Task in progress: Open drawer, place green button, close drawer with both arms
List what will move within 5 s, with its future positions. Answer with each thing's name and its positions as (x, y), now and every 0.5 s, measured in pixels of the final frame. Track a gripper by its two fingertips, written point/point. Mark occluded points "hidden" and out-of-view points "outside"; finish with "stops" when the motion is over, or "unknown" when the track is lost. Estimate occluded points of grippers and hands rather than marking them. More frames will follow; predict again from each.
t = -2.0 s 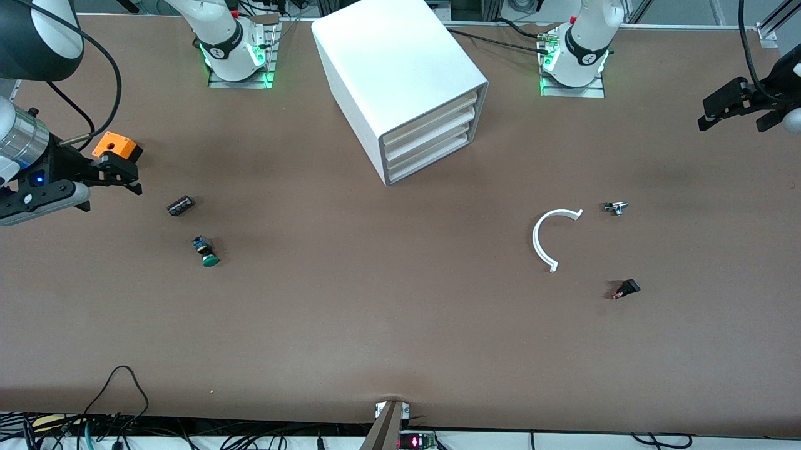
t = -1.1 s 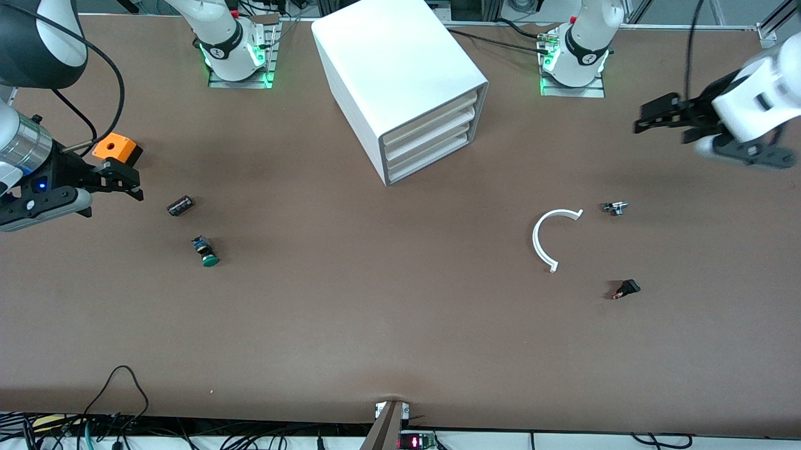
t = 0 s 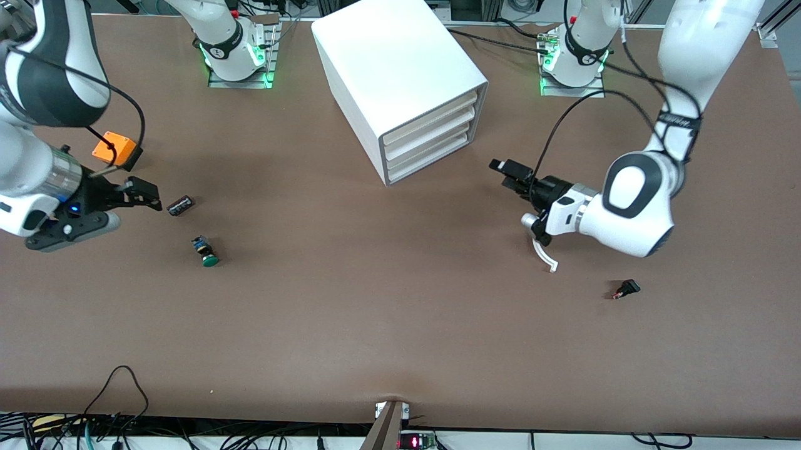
green push button: (205, 251) (205, 251) (205, 251) (205, 251) (205, 254) (205, 259) (207, 262) (271, 243) (344, 215) (397, 190) (415, 185)
white drawer: (413, 132) (413, 132) (413, 132) (413, 132) (414, 133) (415, 134) (416, 135) (425, 146) (436, 158) (440, 162) (443, 165)
robot's left gripper: (492, 163)/(504, 180) (453, 162)/(456, 176) (421, 147)/(423, 159) (418, 139)/(420, 148) (418, 138)/(419, 143) (421, 142)/(422, 143) (427, 151)/(427, 152) (435, 164)/(435, 165) (445, 177)/(446, 179) (451, 182)/(452, 183) (461, 193)/(465, 197)
robot's right gripper: (114, 221)/(157, 207) (166, 244)/(202, 227) (175, 262)/(206, 244) (190, 251)/(214, 238) (193, 248)/(203, 243) (171, 256)/(183, 249) (197, 254)/(210, 248) (262, 231)/(275, 227) (335, 203)/(349, 200) (399, 173)/(413, 172) (420, 172)/(433, 172)

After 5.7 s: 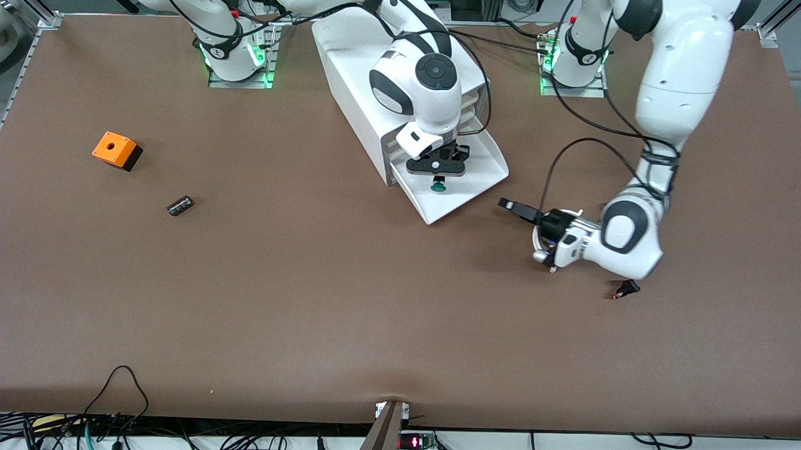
robot's left gripper: (499, 201)/(510, 208) (556, 206)/(576, 217) (624, 200)/(655, 215) (667, 194)/(707, 204) (716, 143)/(768, 145) (696, 123)/(749, 115) (701, 137)/(755, 128) (712, 153)/(765, 147) (698, 159)/(750, 155) (615, 201)/(658, 193) (517, 229)/(550, 215)
robot's right gripper: (433, 168)/(445, 169) (430, 167)/(447, 168) (400, 187)/(437, 190) (269, 226)/(313, 226) (120, 198)/(167, 188) (90, 175)/(138, 161) (80, 176)/(130, 163) stops

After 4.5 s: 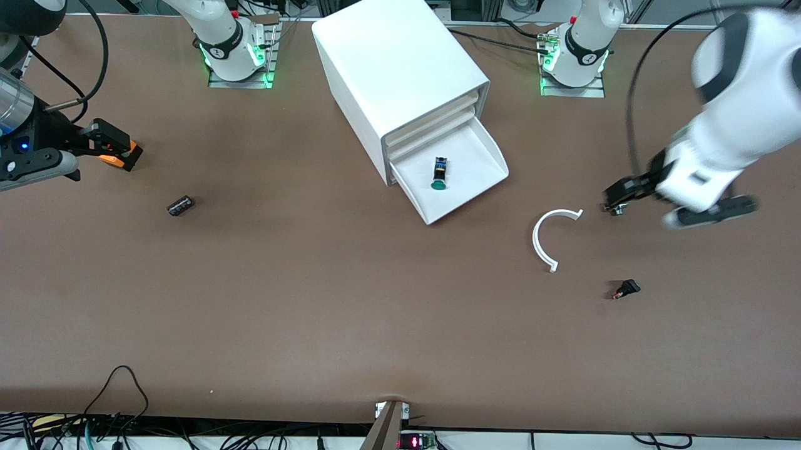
white drawer: (447, 170) (447, 170) (447, 170) (436, 159) (423, 145) (415, 135) stops
robot's left gripper: (610, 204)/(654, 195) (514, 229)/(547, 215) (456, 220)/(483, 204) (437, 205)/(464, 190) (421, 188)/(448, 175) (406, 170)/(434, 160) (406, 171)/(435, 161) (439, 210)/(467, 198) (493, 220)/(524, 210) (568, 210)/(604, 202) (637, 193)/(679, 187)

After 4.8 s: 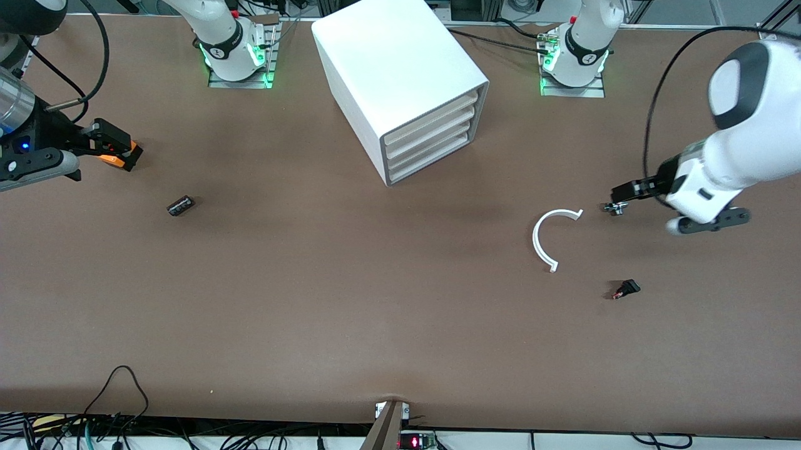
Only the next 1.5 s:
robot's left gripper: (612, 199)/(652, 192) (677, 180)/(722, 174) (698, 162)/(746, 156) (706, 151)/(756, 146)

